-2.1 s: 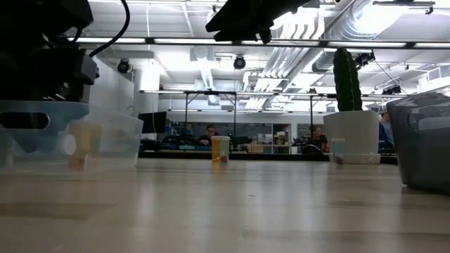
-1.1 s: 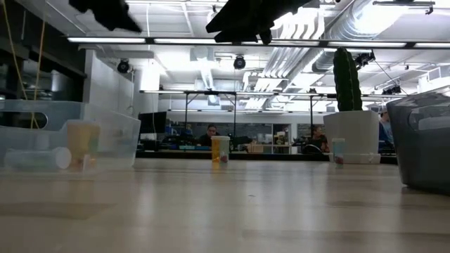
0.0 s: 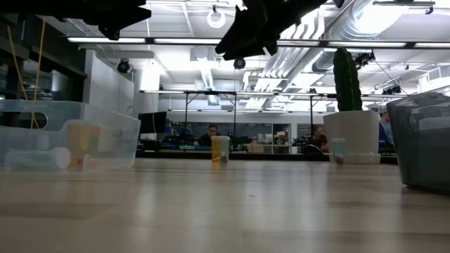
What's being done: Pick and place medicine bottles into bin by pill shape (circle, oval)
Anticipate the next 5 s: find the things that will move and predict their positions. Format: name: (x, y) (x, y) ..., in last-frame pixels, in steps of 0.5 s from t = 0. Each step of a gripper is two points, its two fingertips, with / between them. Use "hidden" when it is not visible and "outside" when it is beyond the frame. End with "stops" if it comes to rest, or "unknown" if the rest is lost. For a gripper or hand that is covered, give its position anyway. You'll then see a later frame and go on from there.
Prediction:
robot's left gripper: (150, 13)/(145, 2) (151, 13)/(146, 2) (151, 14)/(146, 3) (151, 14)/(146, 4) (151, 14)/(146, 4) (151, 14)/(146, 4) (151, 14)/(146, 4) (151, 14)/(146, 4) (149, 28)/(145, 17) (147, 35)/(143, 25) (147, 35)/(143, 25)
robot's right gripper: (217, 52)/(224, 58) (217, 55)/(225, 62) (221, 99)/(233, 103) (218, 119)/(231, 122) (216, 124)/(229, 127) (216, 124)/(228, 126) (216, 124)/(228, 126) (215, 124)/(227, 127) (223, 103)/(234, 105) (238, 71)/(247, 73) (259, 36)/(262, 46)

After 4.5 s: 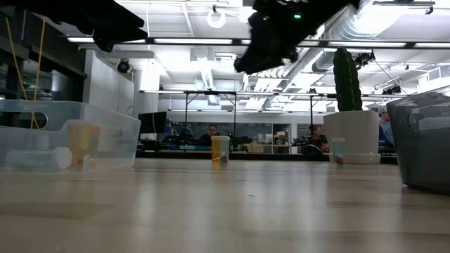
robot's left gripper: (147, 35)/(143, 25) (147, 35)/(143, 25) (138, 51)/(134, 40) (63, 105)/(45, 100) (59, 114)/(37, 109) (66, 114)/(46, 111) (72, 113)/(52, 112) (51, 118)/(25, 111) (48, 129)/(21, 123) (46, 158)/(16, 157) (48, 162)/(24, 161)
robot's right gripper: (238, 71)/(247, 73) (259, 36)/(262, 46) stops

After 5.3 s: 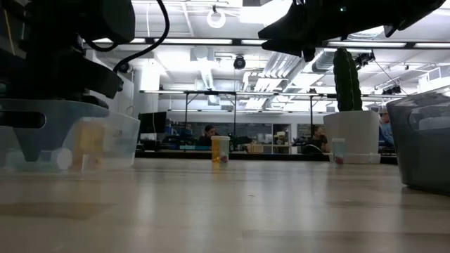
clear pill bottle with green pills: (39, 160) (51, 143) (68, 107) (108, 63) (144, 60) (163, 71) (170, 67) (170, 68) (173, 72) (197, 77) (212, 66)
robot's left gripper: (46, 162)/(35, 162) (55, 145)/(45, 144) (68, 111)/(59, 110) (124, 46)/(120, 43) (152, 72)/(149, 71) (165, 72)/(162, 72) (172, 67)/(170, 67) (172, 69)/(170, 68) (173, 66)/(170, 65) (160, 54)/(156, 50) (154, 17)/(147, 3)
robot's right gripper: (258, 36)/(262, 46) (258, 36)/(262, 46) (258, 36)/(262, 46) (256, 31)/(258, 43) (192, 42)/(197, 49) (178, 56)/(185, 63) (178, 57)/(184, 64) (178, 57)/(183, 62) (179, 59)/(182, 62) (211, 74)/(213, 76) (220, 52)/(221, 54)

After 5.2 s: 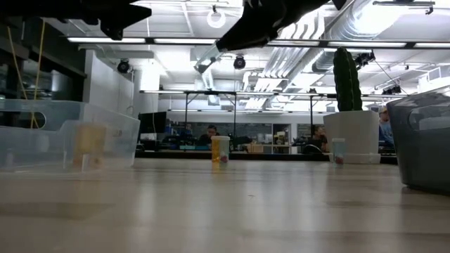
clear pill bottle with green pills: (210, 58) (231, 59) (267, 31) (335, 25) (433, 30) hidden hidden hidden hidden hidden hidden
robot's right gripper: (218, 46)/(218, 48) (240, 48)/(240, 50) (277, 22)/(277, 27) outside/(316, 3) outside outside outside outside outside (363, 73)/(365, 78) (269, 54)/(269, 64)

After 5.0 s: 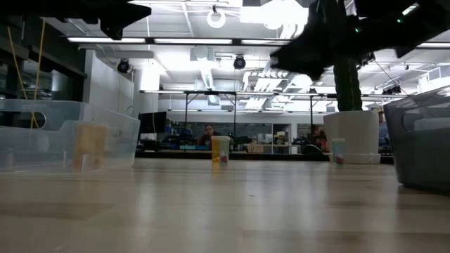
clear pill bottle with red pills: (339, 151) (339, 151) (339, 151) (339, 151) (339, 151) (315, 131) (275, 97) (241, 73) (214, 64) (188, 56) (178, 52)
robot's left gripper: (150, 10)/outside (151, 15)/(144, 3) (151, 15)/(144, 3) (151, 15)/(144, 3) (151, 15)/(144, 3) (151, 15)/(144, 3) (151, 16)/(144, 4) (157, 39)/(156, 29) (171, 56)/(165, 42) (184, 62)/(180, 49) (183, 62)/(181, 54)
robot's right gripper: (269, 54)/(269, 64) (263, 31)/(262, 41) (264, 53)/(270, 61) (316, 121)/(329, 123) (325, 139)/(339, 139) (328, 143)/(338, 143) (280, 106)/(286, 108) (225, 51)/(228, 57) (180, 41)/(184, 47) (176, 33)/(180, 40) (176, 32)/(180, 40)

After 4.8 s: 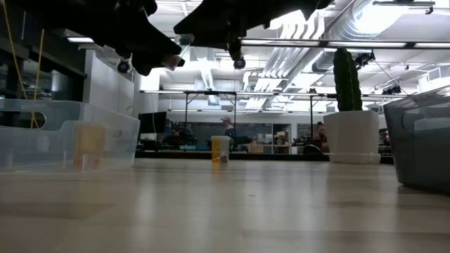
clear pill bottle with red pills: (178, 52) (179, 53) (177, 56) (169, 51) (147, 30) (124, 8) (110, 31) (84, 86) (62, 136) (56, 145) (56, 150)
robot's left gripper: (184, 63)/(181, 53) (183, 61)/(181, 55) (183, 61)/(181, 56) (170, 68)/(169, 65) (135, 25)/(132, 19) (133, 8)/(129, 1) (128, 27)/(122, 19) (68, 111)/(56, 106) (59, 151)/(49, 150) (55, 159)/(41, 159) (68, 147)/(48, 146)
robot's right gripper: (176, 32)/(180, 40) (177, 33)/(180, 40) (176, 32)/(182, 43) (192, 25)/(202, 35) (226, 41)/(236, 50) (261, 5)/(263, 21) (260, 6)/(262, 22) (260, 9)/(262, 25) stops

